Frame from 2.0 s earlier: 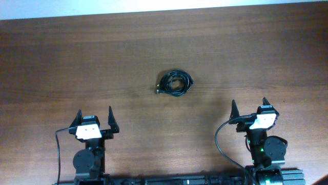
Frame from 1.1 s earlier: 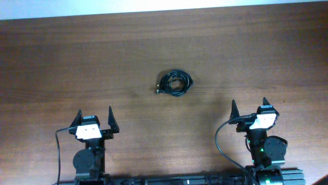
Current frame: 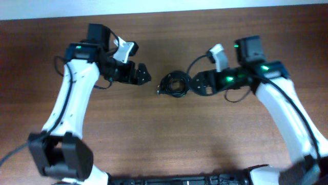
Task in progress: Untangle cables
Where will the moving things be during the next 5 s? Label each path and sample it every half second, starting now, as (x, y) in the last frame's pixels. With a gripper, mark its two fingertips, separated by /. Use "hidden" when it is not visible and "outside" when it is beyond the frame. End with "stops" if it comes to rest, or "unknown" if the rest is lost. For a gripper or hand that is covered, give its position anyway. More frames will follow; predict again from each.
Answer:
thin black cable: (175, 83) (175, 83) (174, 84) (176, 92) (171, 86) (166, 79) (161, 73) (159, 41) hidden (18, 69) (18, 69)
long black cable: (175, 83) (175, 83) (174, 84) (176, 95) (172, 94) (168, 94) (163, 94) (155, 77) (159, 77) stops
long black cable: (175, 83) (175, 83) (174, 84) (176, 95) (172, 94) (168, 94) (163, 94) (155, 77) (159, 78) stops
robot's left gripper: (129, 75)/(149, 77) (148, 82)/(167, 80) (140, 83)/(161, 81) (150, 84)/(167, 78) (138, 82)/(149, 74) (151, 81)/(148, 58) (152, 67)/(152, 67) outside outside outside (33, 49)/(48, 46)
robot's right gripper: (190, 86)/(206, 82) (187, 84)/(197, 88) (183, 88)/(188, 90) (175, 81)/(175, 81) (167, 45)/(167, 45) (147, 26)/(147, 26) (178, 34)/(183, 37) (177, 65)/(194, 68) (195, 71)/(220, 75) (191, 83)/(213, 86) (191, 83)/(213, 86)

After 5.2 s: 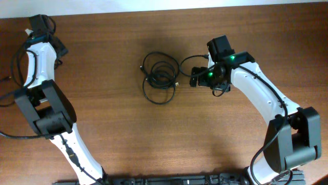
thin black cable: (18, 69) (18, 67) (31, 29) (41, 35) stops
long black cable: (160, 77) (160, 77) (160, 77) (160, 77) (160, 77) (161, 60) (157, 43) (146, 61) (124, 57) (110, 54) (41, 95)
long black cable: (160, 78) (160, 78) (160, 78) (160, 78) (160, 78) (161, 64) (157, 51) (150, 68) (157, 73) (147, 92) (136, 112)
robot's left gripper: (45, 59)/(58, 51) (52, 54)/(52, 53) (41, 42)/(48, 44) (93, 26)/(114, 29) (157, 68)/(168, 71) (160, 64)/(160, 64) (134, 33)/(134, 33) (135, 40)/(135, 40) (122, 40)/(122, 40) outside outside
robot's right gripper: (191, 83)/(213, 86) (191, 86)/(214, 89) (191, 86)/(213, 89) (191, 88)/(213, 92) (203, 88)/(226, 93) (203, 86)/(226, 92) (202, 84)/(224, 89) (176, 84)/(182, 85) (195, 87)/(195, 87) (212, 92)/(212, 92) (201, 87)/(222, 98)

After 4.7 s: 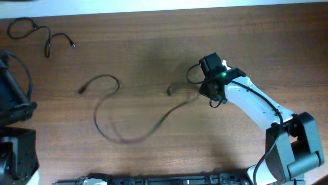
long black cable: hidden (41, 95) (15, 90) (22, 94) (29, 97) (27, 98) (28, 98) (27, 98) (20, 99) stops
long black cable: (133, 109) (137, 114) (137, 114) (137, 114) (137, 114) (137, 114) (137, 114) (137, 114) (137, 114) (137, 114) (145, 101)
robot's left gripper: outside outside outside outside/(1, 85) (21, 83)/(25, 79) (5, 96)/(22, 86) (15, 91)/(22, 88) (51, 86)/(65, 76) (36, 98)/(50, 90) (107, 90)/(123, 88) (125, 79)/(125, 79)
robot's right gripper: (212, 93)/(212, 93) (201, 87)/(222, 97) (200, 85)/(221, 95) stops

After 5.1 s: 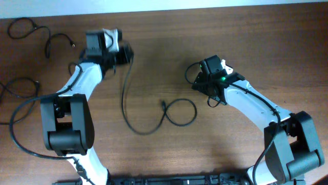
long black cable: (147, 98) (153, 87) (130, 79) (67, 64) (76, 87) (88, 82) (86, 82) (83, 80) (76, 80) stops
robot's left gripper: (132, 55)/(132, 55) (123, 80)/(140, 80) (121, 85)/(121, 85) (38, 31)/(38, 31) (27, 89)/(27, 89) (43, 90)/(52, 81) (97, 88)/(112, 84) (103, 90)/(103, 90) (49, 74)/(49, 74) (61, 78)/(78, 71) (90, 56)/(120, 61)
robot's right gripper: (199, 84)/(220, 95) (199, 84)/(220, 95) (199, 85)/(220, 95) (199, 85)/(220, 95) (199, 85)/(220, 95) (199, 85)/(220, 95) (199, 84)/(219, 95) (199, 84)/(219, 95) (199, 84)/(219, 95) (199, 85)/(220, 95) (233, 99)/(262, 107)

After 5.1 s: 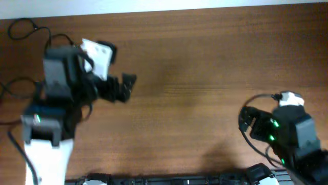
robot's left gripper: (106, 65)/(134, 74) (96, 92)/(128, 103) (96, 92)/(128, 103) (95, 92)/(128, 103) (95, 92)/(128, 103) (95, 92)/(128, 103) (95, 92)/(128, 103) (94, 92)/(126, 102) (84, 104)/(114, 107) (83, 109)/(110, 107) (82, 110)/(110, 107)
robot's right gripper: (244, 109)/(274, 117) (257, 111)/(287, 120) (258, 111)/(288, 121) (259, 101)/(287, 109) (237, 101)/(264, 101) (232, 102)/(260, 99) stops

